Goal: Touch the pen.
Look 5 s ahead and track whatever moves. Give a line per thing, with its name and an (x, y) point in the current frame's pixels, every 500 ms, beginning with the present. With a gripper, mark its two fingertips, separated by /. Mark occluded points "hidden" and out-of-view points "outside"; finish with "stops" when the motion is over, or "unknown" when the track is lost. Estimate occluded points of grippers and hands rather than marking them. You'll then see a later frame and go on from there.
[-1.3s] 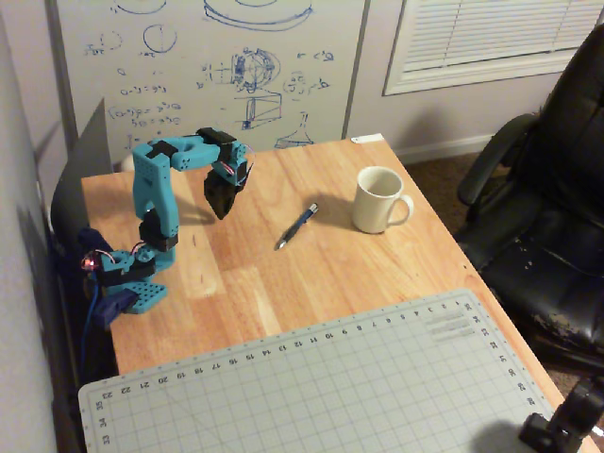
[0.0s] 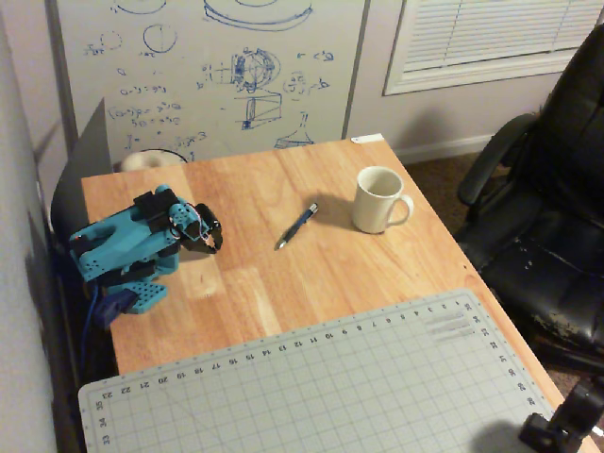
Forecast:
blue pen: (297, 226) (297, 226) (297, 226) (297, 226) (297, 226) (297, 226) (303, 228) (307, 229) (309, 236) stops
black gripper: (214, 253)/(218, 249) (227, 230)/(231, 227) (260, 209)/(263, 207) (277, 211)/(281, 210) (280, 226)/(284, 225) (284, 240)/(288, 240) (284, 240)/(289, 238) (284, 240)/(290, 237) (282, 234)/(287, 231) (281, 233)/(287, 229) (284, 229)/(289, 226)

